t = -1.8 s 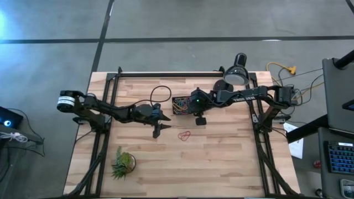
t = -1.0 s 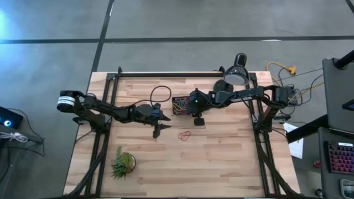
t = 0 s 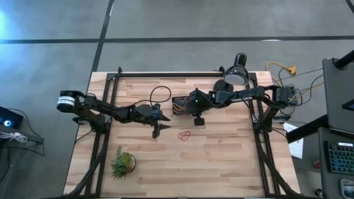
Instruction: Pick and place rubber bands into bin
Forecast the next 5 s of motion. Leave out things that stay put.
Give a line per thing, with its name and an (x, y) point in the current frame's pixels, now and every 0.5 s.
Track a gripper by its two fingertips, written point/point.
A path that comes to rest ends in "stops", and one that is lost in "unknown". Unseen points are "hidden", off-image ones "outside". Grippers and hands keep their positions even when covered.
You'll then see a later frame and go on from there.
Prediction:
robot's left gripper: (171, 121)/(171, 126) (171, 121)/(171, 126) (171, 121)/(171, 126) (171, 121)/(171, 126) (170, 121)/(171, 126) (170, 121)/(171, 126) (170, 121)/(171, 126) (170, 121)/(171, 126) (170, 121)/(171, 127) (172, 132)/(170, 138) (179, 136)/(178, 142)
robot's right gripper: (188, 113)/(188, 113) (188, 114)/(188, 113) (188, 115)/(187, 113) (188, 115)/(187, 113) (186, 113)/(186, 112) (187, 114)/(187, 113) (187, 115)/(187, 114) (186, 114)/(186, 113) (186, 115)/(185, 111) (191, 109)/(191, 105) (198, 125)/(197, 121)

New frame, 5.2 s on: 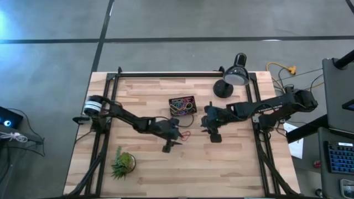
red rubber band: (184, 136) (184, 136) (185, 134) (184, 130) (184, 114) (182, 104) stops
robot's left gripper: (183, 138)/(182, 144) (185, 136)/(185, 141) (183, 136)/(183, 136) (183, 130)/(183, 130) (183, 116)/(183, 116) (180, 105)/(180, 105) (180, 106)/(180, 107) (182, 102)/(183, 106) (180, 90)/(181, 96) (162, 93)/(164, 99) (158, 95)/(159, 101)
robot's right gripper: (201, 131)/(201, 126) (203, 139)/(202, 136) (205, 141)/(204, 137) (205, 141)/(204, 138) (203, 141)/(202, 137) (203, 141)/(202, 137) (202, 139)/(202, 136) (202, 140)/(202, 137) (195, 119)/(195, 115) (214, 98)/(215, 95) (218, 105)/(219, 101)

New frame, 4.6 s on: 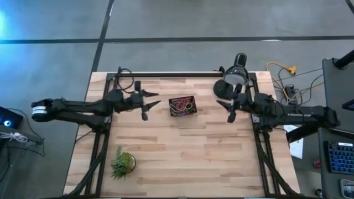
robot's left gripper: (160, 94)/(161, 99) (158, 97)/(159, 103) (151, 102)/(152, 107) (146, 103)/(146, 108) (148, 106)/(148, 111) (150, 107)/(150, 112) (146, 106)/(147, 111) (141, 107)/(142, 112) (140, 110)/(140, 115) (141, 116)/(140, 121) (141, 117)/(141, 122)
robot's right gripper: (216, 99)/(217, 96) (218, 108)/(219, 105) (221, 110)/(221, 107) stops

